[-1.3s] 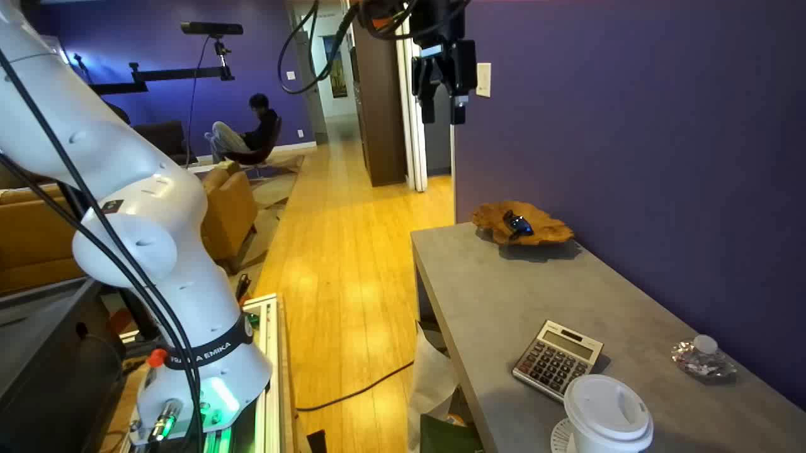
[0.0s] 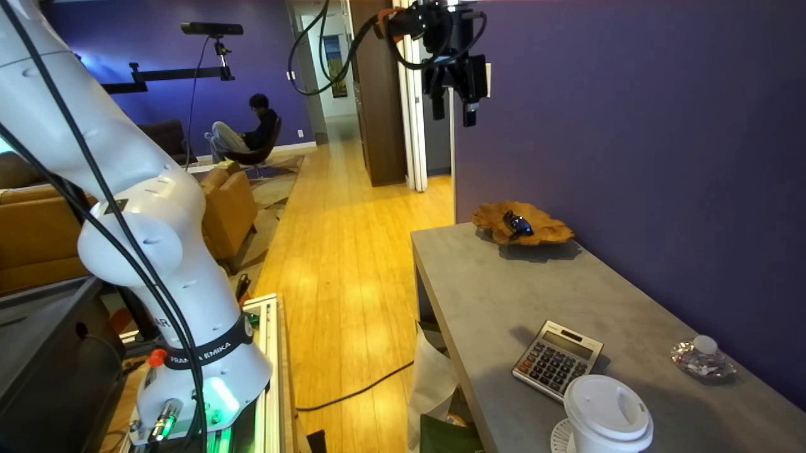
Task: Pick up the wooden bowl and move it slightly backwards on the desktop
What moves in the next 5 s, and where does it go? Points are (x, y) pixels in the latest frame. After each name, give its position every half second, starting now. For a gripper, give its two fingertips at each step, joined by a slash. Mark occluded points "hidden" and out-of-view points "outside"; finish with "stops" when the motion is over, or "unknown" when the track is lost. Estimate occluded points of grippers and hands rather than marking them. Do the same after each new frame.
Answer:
wooden bowl: (521, 224) (521, 224) (521, 224) (521, 224) (521, 224) (521, 224) (521, 224) (521, 224) (516, 220) (508, 215) (499, 214)
blue sunglasses: (518, 224) (518, 224) (518, 224) (518, 224) hidden hidden hidden hidden hidden hidden (497, 213)
gripper: (470, 126)/(442, 120) (506, 145)/(483, 124) (525, 185)/(509, 157) (537, 223)/(524, 192) (539, 226)/(526, 196) (532, 248)/(521, 217) (536, 256)/(527, 225) (536, 251)/(530, 228) (536, 248)/(535, 242) (531, 243)/(531, 238) (525, 235)/(524, 231)

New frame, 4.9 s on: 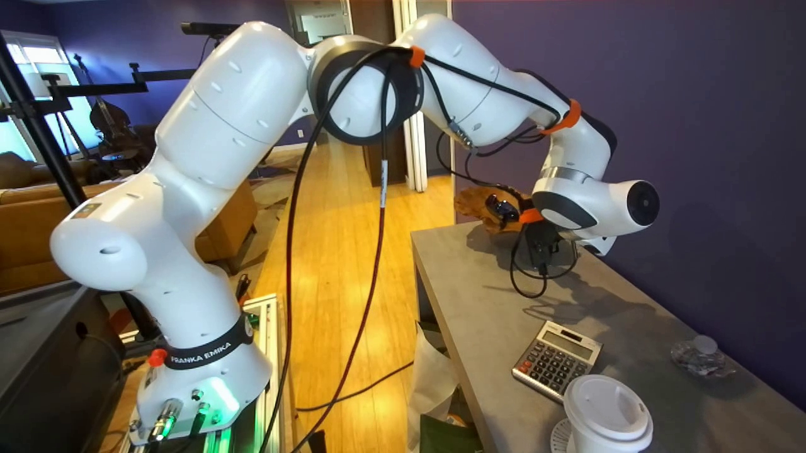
wooden bowl: (502, 211) (489, 220) (476, 228) (469, 236) (474, 243) stops
blue sunglasses: (501, 210) (487, 219) (473, 228) (465, 236) (468, 242) stops
gripper: (527, 236)/(526, 231) (515, 237)/(513, 233) (507, 242)/(504, 238) (506, 252)/(503, 248) (510, 260)/(508, 255) (514, 262)/(507, 252) (523, 267)/(507, 241) (555, 268)/(532, 239) (568, 246)/(543, 222) (531, 228)/(507, 209) (482, 222)/(461, 204)

